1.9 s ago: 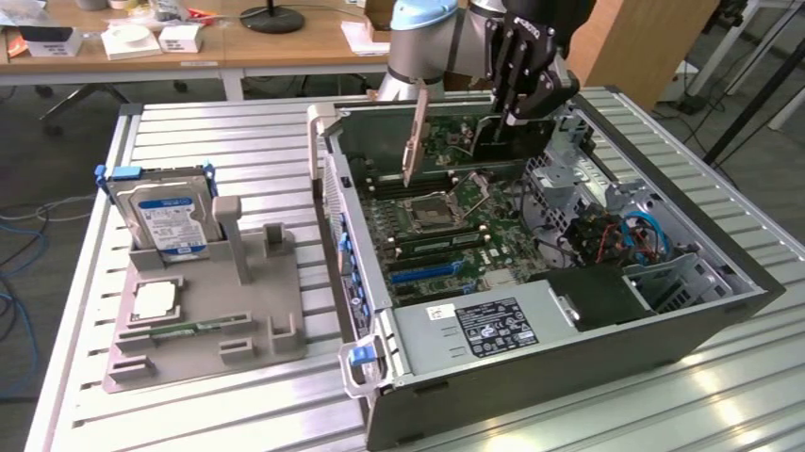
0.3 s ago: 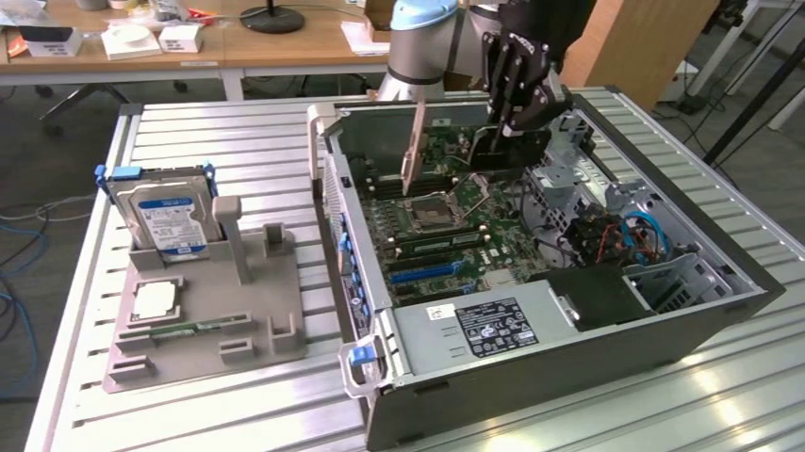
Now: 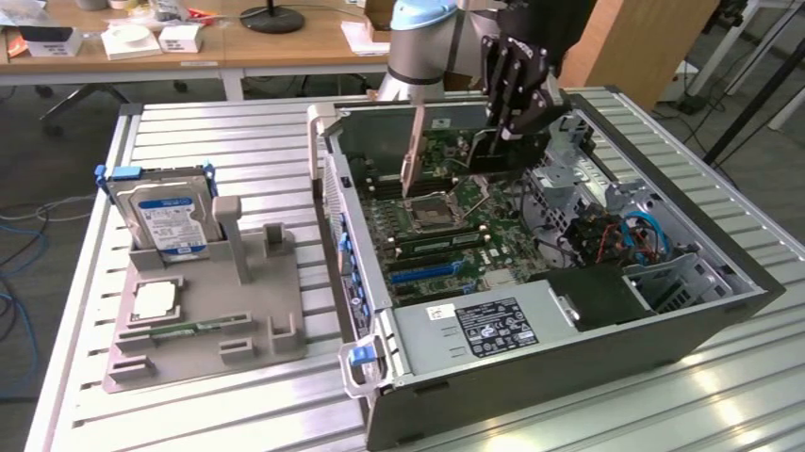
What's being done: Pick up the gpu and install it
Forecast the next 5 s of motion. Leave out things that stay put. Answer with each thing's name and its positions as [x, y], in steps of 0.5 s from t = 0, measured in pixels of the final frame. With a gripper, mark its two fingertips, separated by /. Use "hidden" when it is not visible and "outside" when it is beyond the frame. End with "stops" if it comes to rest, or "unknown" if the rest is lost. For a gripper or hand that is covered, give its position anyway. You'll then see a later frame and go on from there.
graphics card: [474, 153] [473, 155] [472, 158] [472, 161] [470, 165] [467, 170] [465, 175] [463, 179] [461, 184] [458, 189] [456, 193]
gripper: [490, 144]/[497, 153] [490, 146]/[496, 155] [489, 147]/[495, 157] [487, 152]/[494, 162] [486, 157]/[492, 166] [484, 161]/[490, 170] [482, 166]/[487, 176] [479, 171]/[485, 181] [477, 176]/[483, 185] [474, 181]/[480, 190] [473, 185]/[478, 195]

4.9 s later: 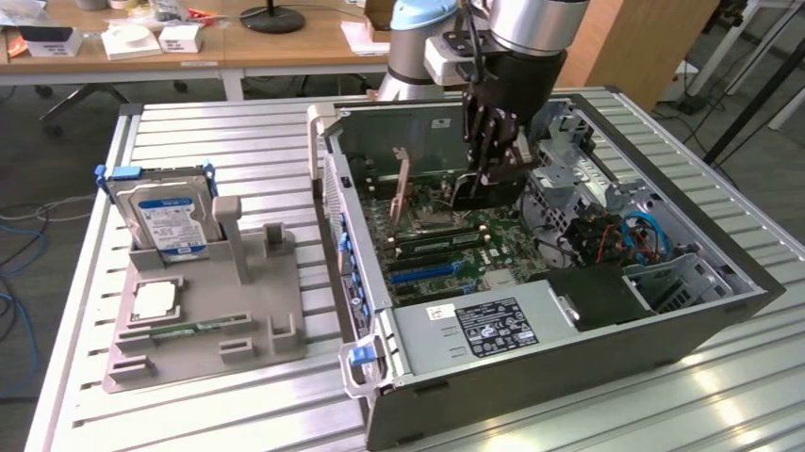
graphics card: [457, 192] [456, 195] [455, 198] [454, 202] [452, 204] [452, 208] [451, 211] [450, 213] stops
gripper: [473, 184]/[478, 194] [471, 188]/[477, 197] [470, 191]/[475, 201] [468, 194]/[474, 204] [467, 198]/[472, 207] [465, 202]/[470, 211] [463, 205]/[468, 215] [463, 207]/[468, 217] stops

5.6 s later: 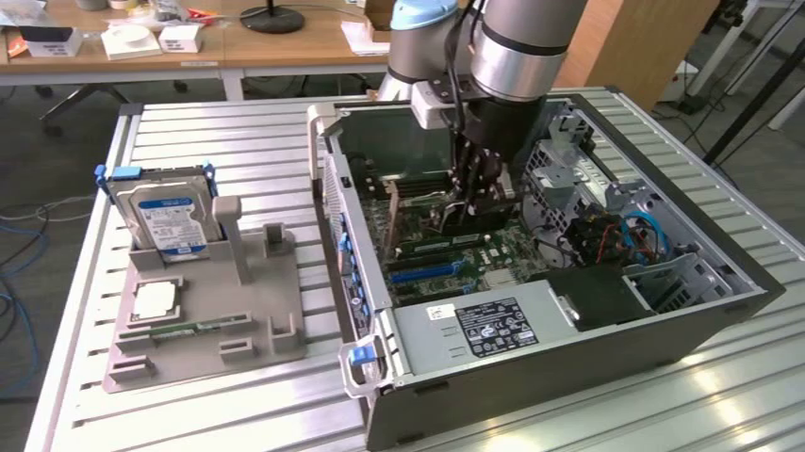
graphics card: [448, 218] [446, 219] [444, 221] [441, 223] [441, 225] [441, 227] [441, 228] [440, 229] stops
gripper: [461, 212]/[466, 222] [458, 212]/[463, 222] [457, 214]/[462, 224] [455, 217]/[460, 227] [454, 219]/[459, 229] [455, 221]/[460, 231] [455, 222]/[460, 232] [453, 223]/[458, 232] stops

